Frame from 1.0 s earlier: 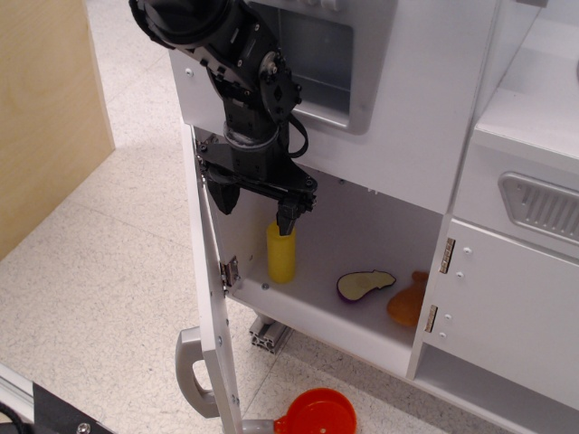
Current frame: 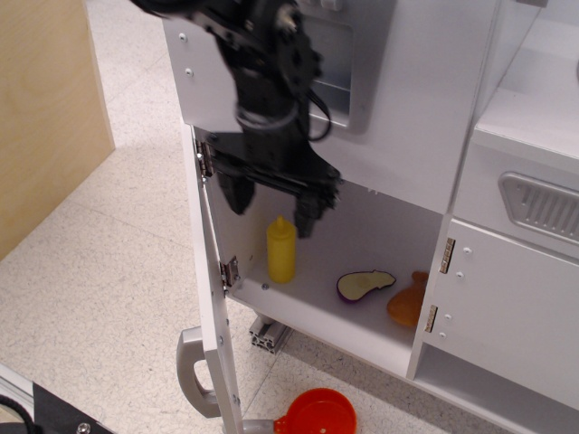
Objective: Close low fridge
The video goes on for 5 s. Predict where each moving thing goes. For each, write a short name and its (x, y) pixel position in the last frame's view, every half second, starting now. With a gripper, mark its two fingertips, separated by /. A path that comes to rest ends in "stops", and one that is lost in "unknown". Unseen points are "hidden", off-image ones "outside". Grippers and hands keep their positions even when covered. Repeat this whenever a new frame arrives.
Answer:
white lower fridge door: (214, 311) (214, 311) (214, 311) (234, 310) (279, 293) (279, 293) (279, 293) (279, 293) (298, 278) (307, 265) (310, 259)
black robot gripper: (239, 214)/(304, 238) (148, 195)/(220, 208) (154, 229)/(227, 229) (201, 254)/(272, 247) (241, 254)/(313, 244) (205, 256)/(276, 258) (164, 281)/(227, 294) (199, 298)/(259, 310) (244, 298)/(304, 309) (257, 292)/(316, 303) (257, 291)/(316, 303)

